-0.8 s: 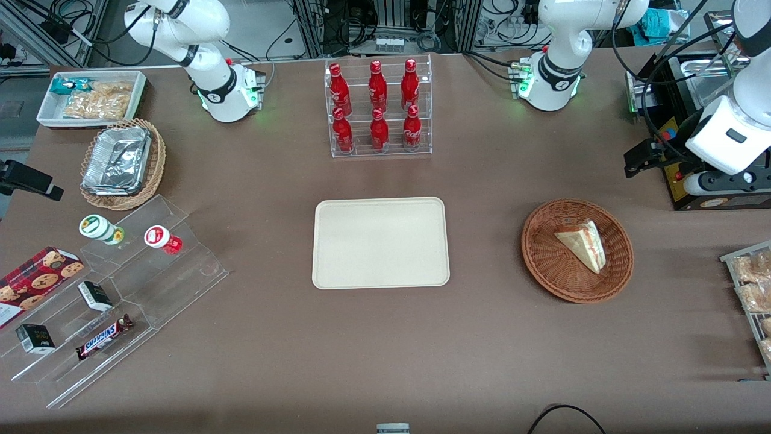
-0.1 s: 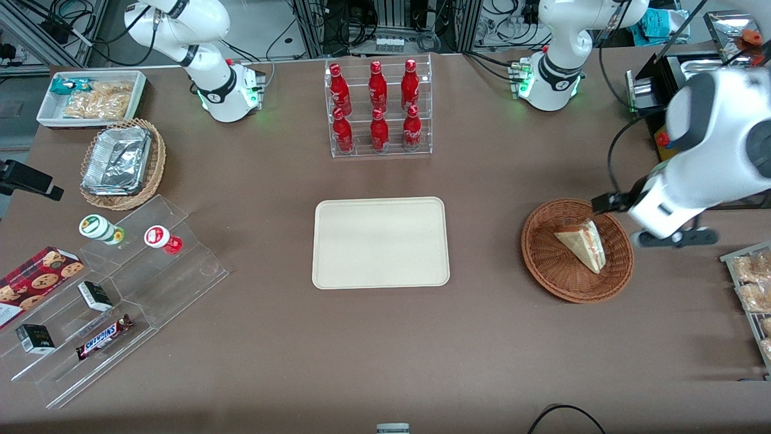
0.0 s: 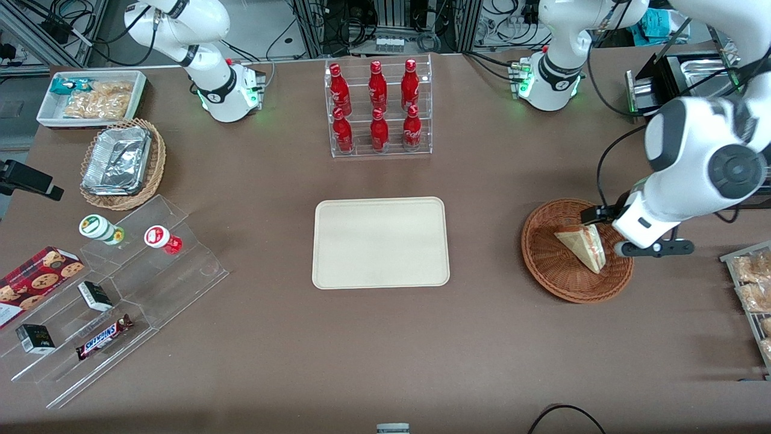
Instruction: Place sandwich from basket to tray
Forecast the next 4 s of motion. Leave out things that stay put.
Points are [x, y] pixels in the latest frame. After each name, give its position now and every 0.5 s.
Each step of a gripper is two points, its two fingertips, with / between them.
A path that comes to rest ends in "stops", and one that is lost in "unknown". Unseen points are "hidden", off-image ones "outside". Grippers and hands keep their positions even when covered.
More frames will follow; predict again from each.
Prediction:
triangular sandwich: [584, 245] [584, 245] [585, 247] [563, 245] [490, 251] [419, 257] [380, 252] stops
gripper: [587, 221]/[627, 219] [579, 239]/[607, 223] [573, 243]/[590, 221] [576, 234]/[583, 227] [486, 226]/[493, 223] [401, 237]/[407, 235] [377, 231]/[383, 230] [363, 231]/[383, 225] [391, 231]/[426, 217]

